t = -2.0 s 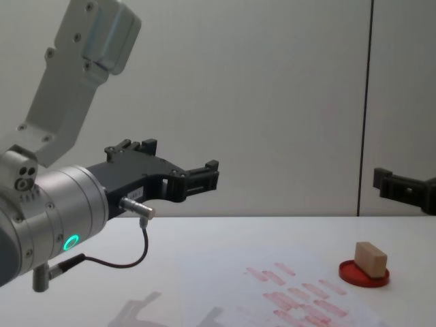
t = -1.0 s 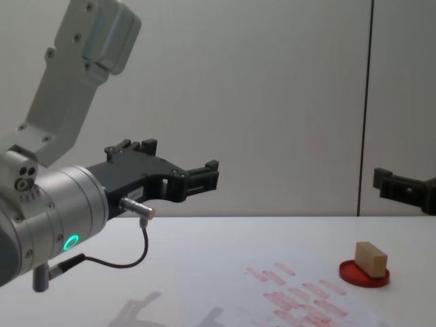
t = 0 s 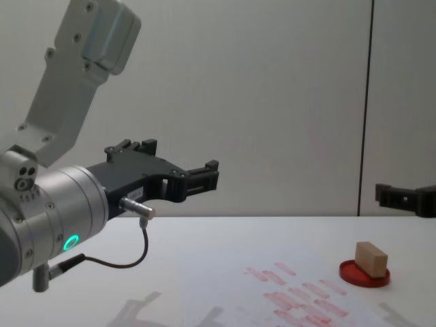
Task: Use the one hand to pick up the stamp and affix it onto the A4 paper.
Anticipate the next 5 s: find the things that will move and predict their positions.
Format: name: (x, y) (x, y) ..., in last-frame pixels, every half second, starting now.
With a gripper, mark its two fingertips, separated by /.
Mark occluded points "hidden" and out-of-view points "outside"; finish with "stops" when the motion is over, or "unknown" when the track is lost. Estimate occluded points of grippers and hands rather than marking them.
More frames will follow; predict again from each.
wooden block stamp: (371, 260) (371, 260) (371, 260) (370, 260) (367, 260) (367, 251) (367, 242) (345, 191) (319, 201) (306, 241) (305, 259)
right gripper: (380, 192)/(435, 189) (368, 219)/(423, 216) (355, 241)/(407, 239) (343, 246)/(378, 243) (347, 247)/(365, 245) (347, 237)/(366, 235) (347, 228)/(366, 225) (330, 174)/(348, 172) (307, 181)/(325, 183) (296, 220)/(315, 222) (295, 237)/(314, 238)

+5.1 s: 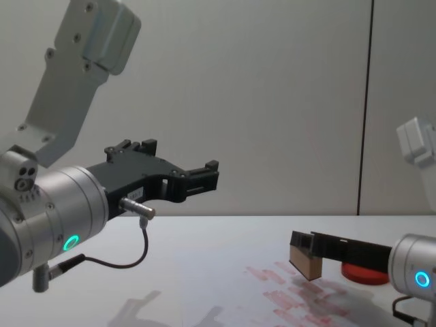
wooden block stamp: (305, 261) (310, 267) (312, 273) (313, 275) (313, 277) (315, 228) (317, 179) (344, 174) (386, 198) (381, 225) (369, 256)
right gripper: (295, 239)/(314, 240) (298, 246)/(316, 245) (299, 252)/(317, 252) (300, 255)/(318, 254) (300, 256)/(318, 255) (303, 207)/(321, 207) (306, 159)/(324, 159) (332, 154)/(350, 154) (374, 178)/(392, 178) (371, 206)/(389, 207) (357, 236)/(375, 236)

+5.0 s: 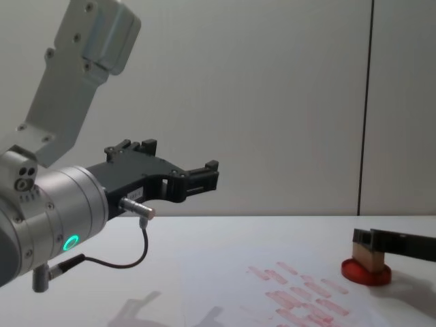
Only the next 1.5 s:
wooden block stamp: (369, 256) (360, 259) (351, 262) (345, 264)
right gripper: (357, 236)/(375, 236) (353, 208)/(384, 209) (350, 180)/(394, 182) (347, 163)/(399, 166)

